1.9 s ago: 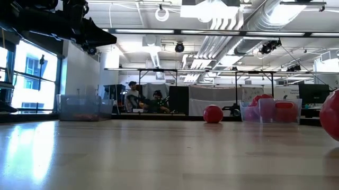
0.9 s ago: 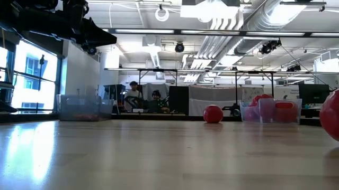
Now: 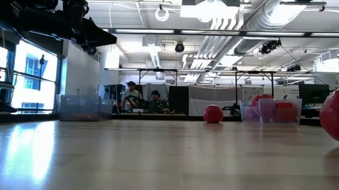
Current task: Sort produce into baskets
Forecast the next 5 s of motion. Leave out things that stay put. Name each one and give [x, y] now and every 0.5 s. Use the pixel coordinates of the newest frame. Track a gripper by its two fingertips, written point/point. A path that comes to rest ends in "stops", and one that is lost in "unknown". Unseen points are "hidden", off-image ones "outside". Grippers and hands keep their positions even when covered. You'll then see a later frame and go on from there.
red apple: [335, 115] [335, 115] [335, 115] [334, 115] [333, 109] [335, 99] hidden hidden hidden hidden hidden
robot's right gripper: outside outside outside outside/[320, 81] outside/[338, 117] outside outside outside outside outside outside

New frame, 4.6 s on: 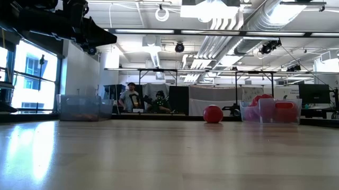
robot's right gripper: outside outside outside outside outside outside outside outside outside outside [249, 82]/[250, 82]

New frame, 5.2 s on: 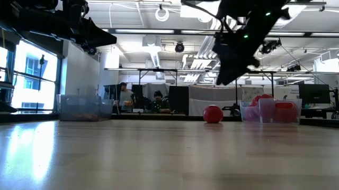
round red fruit: [213, 114] [213, 114] [213, 114] [213, 114] [220, 108] [240, 83] hidden hidden hidden hidden hidden
robot's right gripper: [220, 85]/[225, 85] [209, 86]/[224, 90] [204, 105]/[219, 105] [205, 113]/[218, 111] [210, 110]/[220, 109] [247, 69]/[255, 74] outside outside outside outside outside

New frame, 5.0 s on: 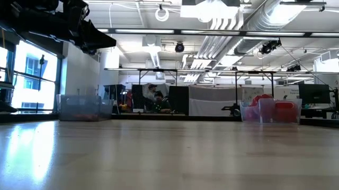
robot's left gripper: [116, 44]/[116, 43] [116, 44]/[116, 43] [116, 44]/[116, 43] [116, 44]/[116, 43] [116, 44]/[116, 43] [116, 44]/[116, 43] [116, 44]/[116, 43] [116, 45]/[116, 43] [108, 29]/[107, 28] [80, 35]/[79, 34] [12, 35]/outside

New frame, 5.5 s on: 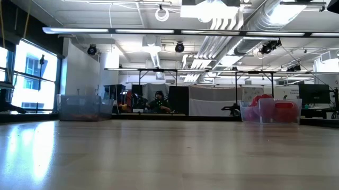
red apple with green stem: hidden hidden hidden hidden hidden hidden hidden hidden [7, 78] [54, 48] [124, 12]
robot's left gripper: outside outside outside outside outside outside outside outside outside [67, 26]/[67, 26] outside
robot's right gripper: outside outside outside outside outside outside outside outside outside [279, 42]/[270, 45] [211, 31]/[206, 26]

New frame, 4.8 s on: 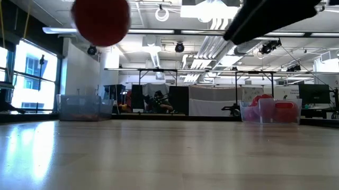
red apple with green stem: [101, 18] [158, 1] hidden hidden hidden hidden hidden hidden [128, 112] [139, 112] [144, 113]
robot's left gripper: outside outside outside outside outside outside outside outside [147, 13]/[147, 13] [101, 76]/[101, 76] [85, 99]/[85, 99]
robot's right gripper: [235, 42]/[226, 40] [194, 10]/outside outside outside outside outside outside outside outside [177, 43]/[176, 43] [168, 72]/[168, 76]

